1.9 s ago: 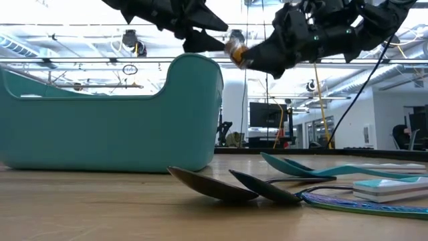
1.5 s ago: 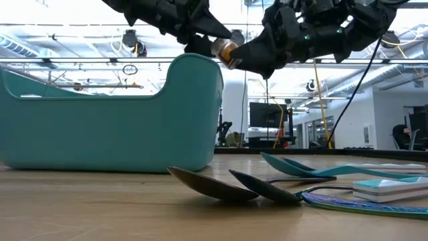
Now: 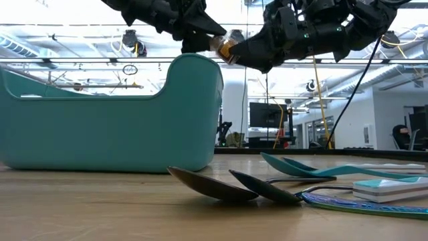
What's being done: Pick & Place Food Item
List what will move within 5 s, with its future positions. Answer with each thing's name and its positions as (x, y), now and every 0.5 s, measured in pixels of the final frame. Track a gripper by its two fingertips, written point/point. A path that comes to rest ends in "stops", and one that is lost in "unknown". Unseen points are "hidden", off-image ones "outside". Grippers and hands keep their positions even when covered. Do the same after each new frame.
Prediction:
small orange-labelled can: (225, 50) (158, 43) hidden (83, 74) hidden hidden hidden hidden hidden hidden hidden
silver spoon with white handle: (356, 167) (356, 167) (356, 167) (356, 167) (356, 167) (356, 167) (349, 132) (279, 53) (234, 45) (229, 44) (229, 41)
robot's left gripper: (224, 49)/(224, 37) (175, 45)/(175, 45) (158, 27)/(158, 27) (120, 66)/(120, 65) (129, 57)/(129, 57) (133, 49)/(133, 48) (134, 49)/(134, 48) (151, 39)/(151, 25) (186, 36)/(190, 17) (209, 29)/(215, 14) (210, 9)/outside
robot's right gripper: (230, 50)/(229, 59) (230, 41)/(229, 56) (247, 26)/(245, 43) (276, 34)/(265, 53) (369, 108)/(336, 115) (391, 169)/(365, 164) (368, 157)/(367, 157) (293, 57)/(293, 57) (238, 59)/(238, 58) (237, 65)/(238, 64) (237, 65)/(238, 64)

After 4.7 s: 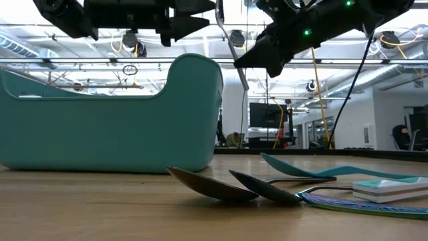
silver spoon with white handle: (230, 42) (229, 40) (228, 39) (225, 40) (222, 42) (169, 49) (152, 89) hidden hidden hidden hidden
robot's left gripper: (210, 20)/(215, 4) (207, 14)/outside (210, 20)/(215, 2) (220, 25)/(229, 13) (217, 14)/(218, 13) outside (149, 73)/(150, 72) (157, 77)/(164, 70) (147, 17)/outside (153, 26)/(155, 3) (154, 35)/(157, 14)
robot's right gripper: (237, 65)/(237, 64) (236, 60)/(236, 59) (233, 59)/(233, 59) (233, 60)/(233, 60) (232, 60)/(233, 60) (245, 42)/(251, 39) (248, 11)/(255, 12) (253, 7)/(259, 7) outside/(303, 13) (378, 165)/(354, 162) (352, 174)/(349, 173)

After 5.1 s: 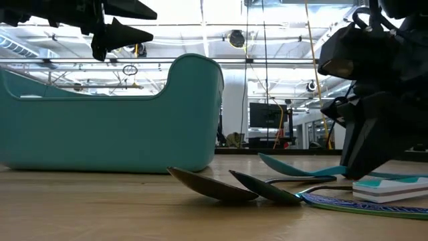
teal plastic spoon: (338, 170) (299, 80) (247, 37) (244, 43) (245, 32) (217, 19) (156, 36) hidden hidden hidden hidden
silver spoon with white and teal handle: (409, 189) (409, 189) (409, 189) (409, 189) (409, 189) (409, 189) (409, 189) (409, 189) (409, 189) (407, 187) (402, 183)
teal plastic basket: (109, 119) (109, 119) (109, 119) (109, 119) (109, 119) (109, 119) (109, 119) (110, 119) (117, 117) (124, 116) (124, 116)
robot's left gripper: (154, 35)/(157, 14) (156, 35)/(160, 13) (178, 27)/(183, 2) (215, 15)/outside (217, 22)/(224, 7) outside (120, 15)/(120, 14) (110, 80)/(110, 79) (119, 95)/(123, 87) (132, 40)/(133, 13) (133, 37)/(136, 11)
robot's right gripper: (351, 175)/(349, 174) (292, 59)/(292, 59) (243, 47)/(243, 46) (247, 47)/(247, 46) (246, 36)/(247, 35) (250, 24)/(254, 22) outside outside outside outside outside/(424, 131)

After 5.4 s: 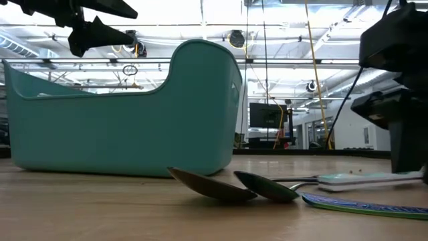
silver spoon with white and teal handle: (397, 179) (367, 93) (272, 42) (258, 35) (256, 35) (255, 34) (254, 35) (253, 35) (254, 35) (224, 21) (182, 9)
large dark bronze spoon: (241, 185) (217, 180) stops
dark iridescent spoon: (284, 186) (256, 177) stops
robot's left gripper: (135, 39)/(138, 13) (135, 38)/(139, 12) (168, 32)/outside (202, 14)/outside (205, 20)/outside (209, 22)/outside (213, 12)/(214, 8) (213, 10)/outside (214, 7)/outside outside outside
robot's right gripper: outside/(413, 186) (402, 105)/(399, 106) (261, 29)/(261, 29) (242, 55)/(242, 55) (250, 30)/(250, 29) (247, 31)/(247, 31) (247, 34)/(247, 33) (246, 34)/(246, 34) (245, 34)/(245, 33) (263, 3)/(267, 3) outside/(272, 12)

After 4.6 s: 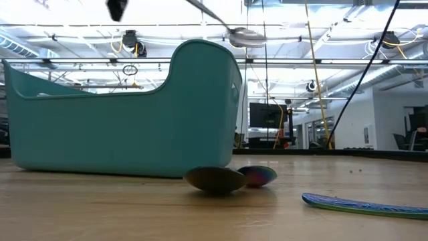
silver spoon with white and teal handle: (219, 19) (176, 8) (165, 12) (162, 16) (154, 23) (150, 68) (147, 104) hidden hidden hidden hidden
teal plastic basket: (124, 116) (124, 116) (114, 117) (110, 119) stops
iridescent spoon with patterned handle: (388, 208) (388, 208) (388, 208) (388, 208) (388, 208) (388, 208) (388, 208) (388, 208) (388, 208) (386, 201) (386, 195)
robot's left gripper: outside outside outside outside outside (122, 49)/(124, 45) (135, 87)/(142, 80) (134, 83)/(147, 67) (147, 62)/(158, 38) stops
robot's right gripper: outside (279, 33)/(267, 44) (227, 95)/(224, 99) (221, 98)/(223, 98) (234, 81)/(233, 82) (249, 50)/(247, 55) (256, 48)/(253, 52) (269, 37)/(260, 45) outside/(394, 119) outside (421, 212)/(418, 212)

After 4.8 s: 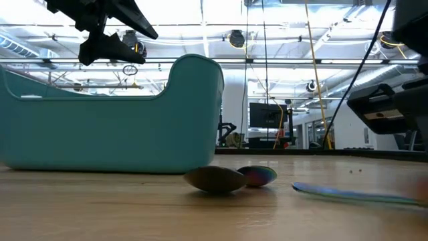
iridescent spoon with patterned handle: (385, 196) (388, 193) (391, 189) (393, 185) stops
iridescent spoon with copper bowl: hidden hidden hidden (293, 107) (263, 71) (249, 58) (247, 59) (247, 59) (250, 62) stops
robot's left gripper: (147, 61)/(159, 36) (147, 61)/(159, 36) (147, 61)/(159, 36) (154, 51)/(166, 23) (189, 37)/(199, 5) (207, 40)/(215, 5) (207, 49)/(217, 19) (207, 51)/(216, 27) (211, 47)/(214, 38) (212, 45)/(212, 45) (212, 45)/(212, 45)
robot's right gripper: outside (395, 209)/(394, 209) (358, 154)/(358, 154) (299, 108)/(299, 108) (254, 54)/(254, 54) (256, 62)/(256, 62) (253, 63)/(253, 62) (252, 62)/(252, 62) stops

